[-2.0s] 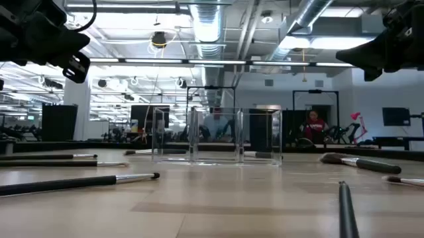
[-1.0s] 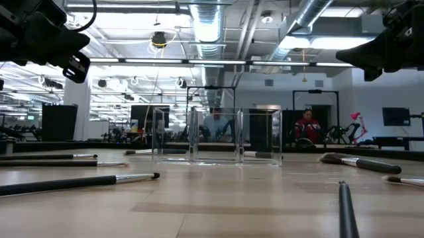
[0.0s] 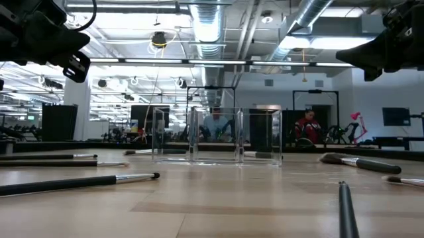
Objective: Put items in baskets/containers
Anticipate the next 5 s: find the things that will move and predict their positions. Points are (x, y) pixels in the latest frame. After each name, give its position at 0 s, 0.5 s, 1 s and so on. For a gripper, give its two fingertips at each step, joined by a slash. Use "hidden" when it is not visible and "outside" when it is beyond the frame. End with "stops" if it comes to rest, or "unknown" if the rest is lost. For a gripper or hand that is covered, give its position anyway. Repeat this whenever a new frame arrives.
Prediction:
robot's left gripper: (87, 39)/(87, 39) (87, 26)/(87, 26) (94, 10)/(94, 10) (117, 22)/(117, 22) (164, 47)/(163, 43) (120, 61)/(120, 57) (65, 117)/(67, 115) (63, 137)/(65, 138) (61, 148)/(63, 149) (65, 149)/(66, 150) (57, 160)/(59, 161)

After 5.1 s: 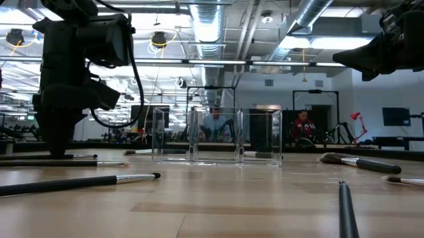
thin black brush with dark bristles: (48, 157) (62, 138) (76, 120) (124, 79) (171, 56) (183, 67) (186, 83) (182, 91) (175, 100) (174, 105) (174, 108)
robot's left gripper: (58, 160)/(59, 161) (58, 161)/(58, 161) (80, 129)/(81, 129) (141, 71)/(142, 70) (176, 43)/(177, 42) (192, 55)/(193, 54) (191, 73)/(191, 72) (189, 78)/(190, 77) (178, 94)/(179, 93) (178, 100)/(178, 99) (178, 108)/(179, 108)

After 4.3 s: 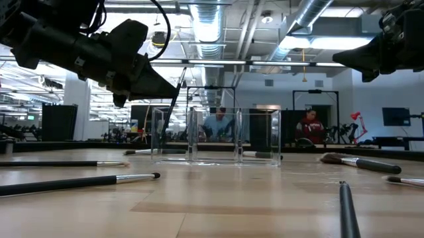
thin black brush with dark bristles: (174, 103) (174, 107) (174, 110) (175, 116) (177, 124) (178, 128) (178, 128) (179, 128) (182, 128) stops
robot's left gripper: (178, 94)/(179, 94) (178, 110)/(178, 109) (177, 109)/(179, 107) (178, 94)/(181, 88) (172, 109)/(176, 104) (175, 75)/(178, 69) (153, 44)/(153, 36) (91, 114)/(88, 108) (89, 147)/(86, 146) (82, 159)/(79, 159) (79, 156)/(74, 156)

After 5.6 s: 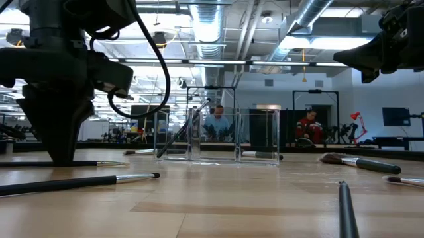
thin black brush with light bristles: (61, 164) (63, 163) (83, 89) (171, 47) (199, 81) (192, 83) (189, 85) (187, 93) (187, 97) (184, 119) (184, 126)
robot's left gripper: (68, 169)/(64, 170) (65, 170)/(64, 170) (101, 89)/(101, 89) (175, 46)/(175, 45) (202, 79)/(202, 78) (192, 80)/(193, 80) (191, 82)/(192, 82) (191, 89)/(192, 88) (188, 96)/(190, 94) (185, 101)/(189, 98) (188, 48)/(191, 44)

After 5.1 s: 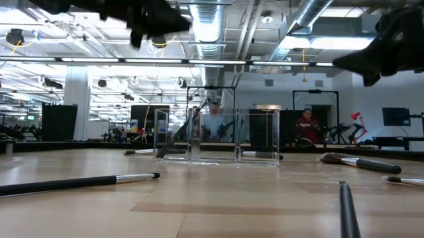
thick black brush with fluffy brown bristles: (360, 163) (360, 163) (360, 163) (360, 163) (360, 163) (361, 163) (366, 164) (352, 142) (310, 87) (259, 65) (246, 85)
robot's left gripper: (190, 27)/(192, 22) outside outside outside outside outside outside outside outside outside outside
robot's right gripper: (331, 65)/(331, 65) (307, 68)/(308, 70) (290, 92)/(294, 94) (296, 126)/(304, 128) (325, 137)/(340, 138) (348, 159)/(363, 157) (354, 168)/(368, 165) (359, 166)/(364, 165) (313, 92)/(317, 93) (245, 50)/(249, 52) (240, 87)/(244, 88)

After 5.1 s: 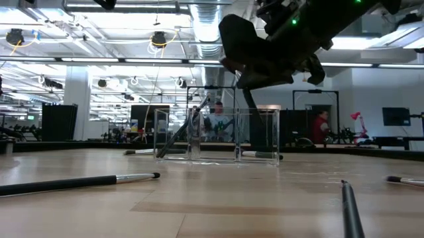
thick black brush with fluffy brown bristles: (245, 91) (247, 97) (249, 105) (248, 112) (246, 116) (246, 122) (247, 121) stops
robot's right gripper: (240, 87)/(244, 88) (243, 93)/(247, 94) (242, 99)/(246, 100) (242, 107)/(246, 108) (240, 107)/(250, 109) (240, 106)/(250, 108) (256, 85)/(265, 87) (265, 107)/(273, 108) (264, 113)/(272, 114) (262, 116)/(270, 116) (259, 49)/(267, 52)

